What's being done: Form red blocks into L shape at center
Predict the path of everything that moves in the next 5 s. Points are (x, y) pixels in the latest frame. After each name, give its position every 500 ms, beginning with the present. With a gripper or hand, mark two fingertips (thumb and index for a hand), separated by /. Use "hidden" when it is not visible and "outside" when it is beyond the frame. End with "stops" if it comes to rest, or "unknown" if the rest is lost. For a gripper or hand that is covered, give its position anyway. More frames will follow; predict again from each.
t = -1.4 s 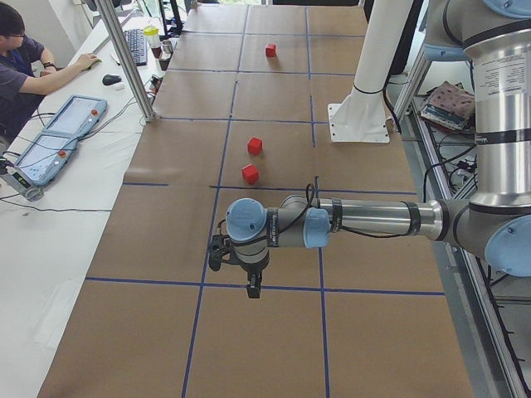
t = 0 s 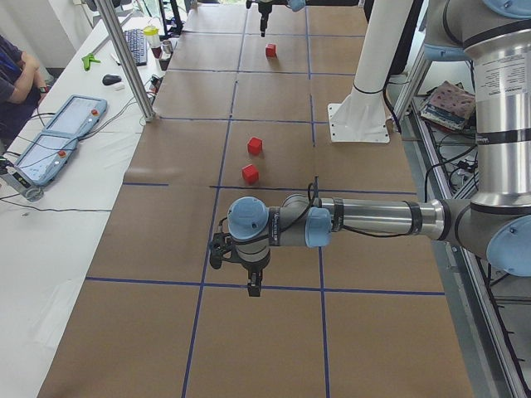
red cube: (270, 51) (270, 51) (270, 51) (269, 52) (265, 56) (261, 60) (262, 73) (266, 94) (270, 114) (271, 118) (271, 119)
hand on the right: (36, 60)/(38, 66) (41, 65)/(45, 70) (47, 69)/(52, 75) (51, 73)/(56, 79) outside outside outside outside outside outside outside
robot's right gripper: (264, 40)/(266, 32) (265, 51)/(267, 43) (267, 54)/(269, 46) (271, 57)/(273, 49) (271, 57)/(272, 52) (266, 60)/(266, 56) (261, 79)/(260, 74) (266, 109)/(266, 103) (272, 124)/(272, 117) (273, 125)/(273, 117) (264, 117)/(266, 106)

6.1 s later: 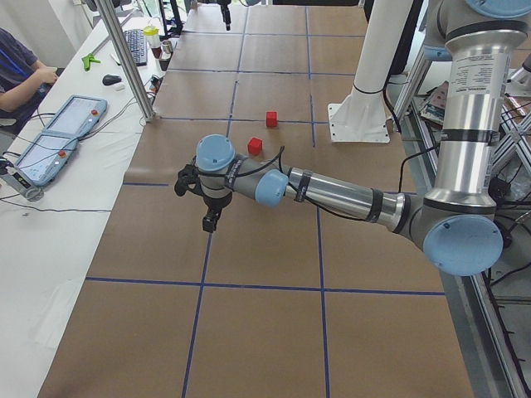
red cube: (255, 146) (255, 146) (255, 146) (255, 146) (255, 146) (254, 144) (253, 134) (251, 121) (253, 116) (257, 118) (259, 119)
hand on the right: (54, 69)/(58, 76) (89, 71)/(96, 76) (114, 73)/(122, 76) stops
robot's left gripper: (214, 229)/(225, 204) (223, 173)/(236, 153) (240, 145)/(249, 129) (247, 146)/(254, 132) (250, 151)/(257, 138) (252, 151)/(258, 139) (251, 138)/(253, 130) (247, 121)/(248, 114) (255, 121)/(256, 114) stops
robot's right gripper: (230, 35)/(227, 27) (259, 8)/(254, 1) (274, 2)/outside stops

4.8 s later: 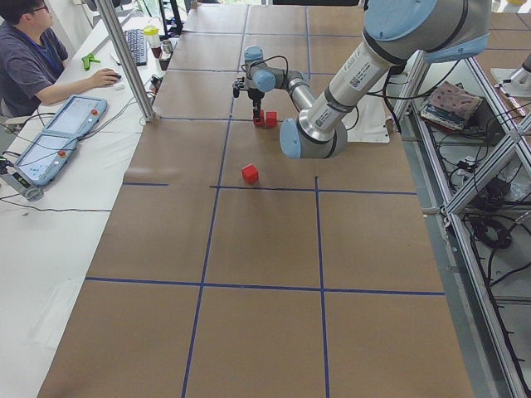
hand on the left: outside outside (102, 36)/(108, 36) (102, 37)/(107, 36) (101, 38)/(107, 35) (104, 37)/(111, 35) (113, 37)/(121, 33) (123, 37)/(131, 32) (127, 36)/(135, 32) stops
robot's left gripper: (258, 122)/(258, 115) (258, 123)/(259, 117) (259, 125)/(259, 118) (259, 125)/(259, 118) (261, 123)/(261, 116) (261, 124)/(261, 117) (261, 124)/(261, 117) (262, 123)/(262, 114) (259, 122)/(260, 111) (249, 120)/(251, 107) (237, 136)/(245, 122)

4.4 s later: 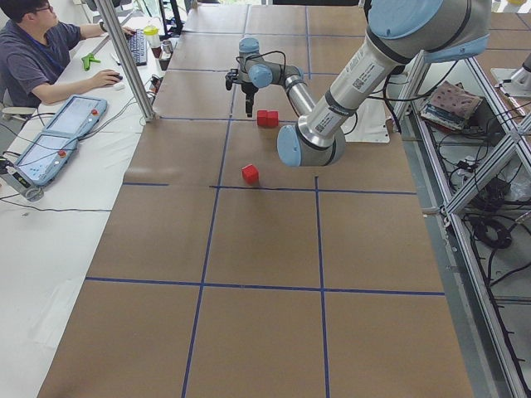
red cube: (250, 174) (250, 174) (250, 174) (250, 174) (250, 174) (250, 174) (250, 173) (251, 168) (253, 160) (257, 136) (258, 129)
robot's left gripper: (250, 118)/(252, 105) (239, 133)/(246, 119) (230, 150)/(245, 138) (232, 163)/(249, 152) (236, 168)/(252, 158) (241, 172)/(257, 161) (243, 176)/(259, 165) (246, 176)/(257, 169) (249, 164)/(253, 156) (257, 139)/(253, 130) (265, 128)/(256, 121)

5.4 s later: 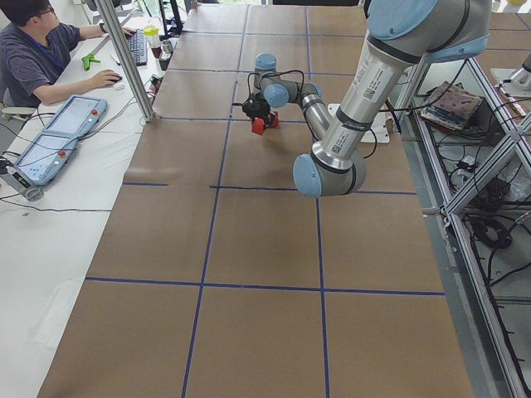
hand on the left: (127, 36)/(135, 32) (127, 36)/(135, 32) (127, 36)/(135, 32) (127, 36)/(135, 31) (126, 36)/(133, 31) (105, 27)/(107, 25) (70, 12)/(63, 15) outside outside outside outside

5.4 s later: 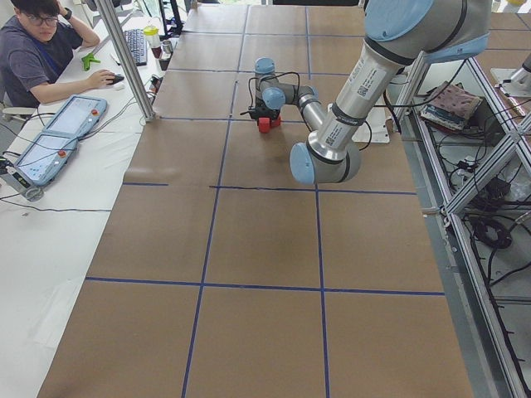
robot's left gripper: (270, 126)/(259, 125) (265, 125)/(253, 125) (265, 125)/(254, 125) (268, 125)/(257, 125) (274, 125)/(256, 122) (271, 120)/(253, 117) (262, 124)/(244, 118) (247, 142)/(233, 130) (227, 169)/(219, 153) (208, 215)/(210, 194) (201, 268)/(213, 243)

